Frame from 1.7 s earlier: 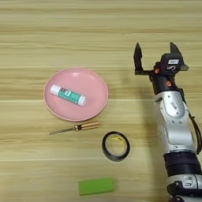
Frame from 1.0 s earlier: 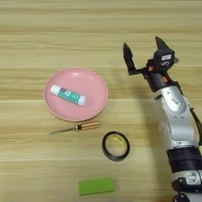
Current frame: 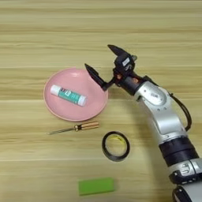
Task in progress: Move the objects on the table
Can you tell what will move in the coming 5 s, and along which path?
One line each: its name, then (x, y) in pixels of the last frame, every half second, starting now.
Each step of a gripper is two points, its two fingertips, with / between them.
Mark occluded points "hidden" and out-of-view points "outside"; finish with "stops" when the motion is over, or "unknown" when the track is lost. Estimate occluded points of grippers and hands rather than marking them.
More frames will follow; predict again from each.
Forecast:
green and white glue stick: (68, 95) (68, 95) (68, 95) (68, 95) (68, 95) (68, 95) (68, 96) (68, 99) (71, 97) (72, 96) (79, 84)
pink plate: (76, 94) (76, 94) (76, 94) (76, 94) (76, 94) (76, 94) (76, 94) (76, 94) (79, 93) stops
black robot gripper: (85, 64)/(108, 45) (78, 74)/(98, 53) (71, 84)/(89, 61) (66, 93)/(81, 69) (65, 101)/(79, 77) (65, 109)/(77, 85) (65, 111)/(77, 87) (66, 109)/(77, 88) (68, 105)/(75, 91) (70, 102)/(75, 92) (76, 90)/(82, 81)

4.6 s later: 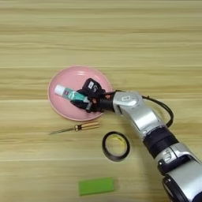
green and white glue stick: (72, 95) (80, 81) (88, 67) (96, 53) (110, 52) (119, 56) (122, 62) (123, 68) (123, 71) stops
black robot gripper: (70, 102)/(75, 92) (77, 88)/(83, 78) (84, 73)/(91, 65) (92, 59)/(99, 51) (105, 58)/(114, 50) (114, 61)/(123, 54) (117, 67)/(126, 60) (118, 72)/(127, 66) (119, 76)/(127, 69) (119, 77)/(128, 70) (116, 74)/(127, 66)

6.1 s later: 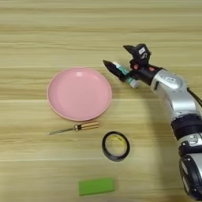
black robot gripper: (103, 60)/(123, 46) (96, 66)/(114, 47) (90, 72)/(105, 47) (89, 88)/(99, 57) (92, 105)/(97, 70) (98, 122)/(98, 84) (103, 138)/(98, 97) (106, 150)/(99, 107) (110, 156)/(102, 116) (113, 160)/(105, 121) (114, 161)/(107, 124)

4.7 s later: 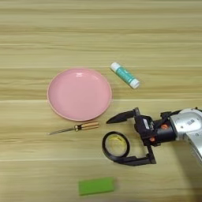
black tape roll: (116, 146) (116, 146) (115, 144) (113, 138) (111, 110) (113, 91) (121, 87) (130, 88) (132, 97) (134, 103) (134, 104)
black robot gripper: (114, 161)/(106, 123) (114, 161)/(107, 124) (114, 159)/(108, 125) (112, 152)/(107, 123) (108, 122)/(108, 96) (108, 101)/(112, 78) (115, 95)/(121, 75) (123, 96)/(130, 76) (127, 106)/(131, 85) (128, 112)/(133, 91) (126, 111)/(132, 85)

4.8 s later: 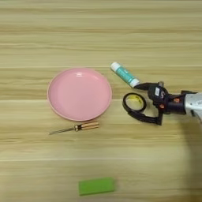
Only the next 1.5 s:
black robot gripper: (128, 113)/(134, 87) (124, 108)/(131, 81) (116, 100)/(123, 72) (101, 94)/(109, 66)

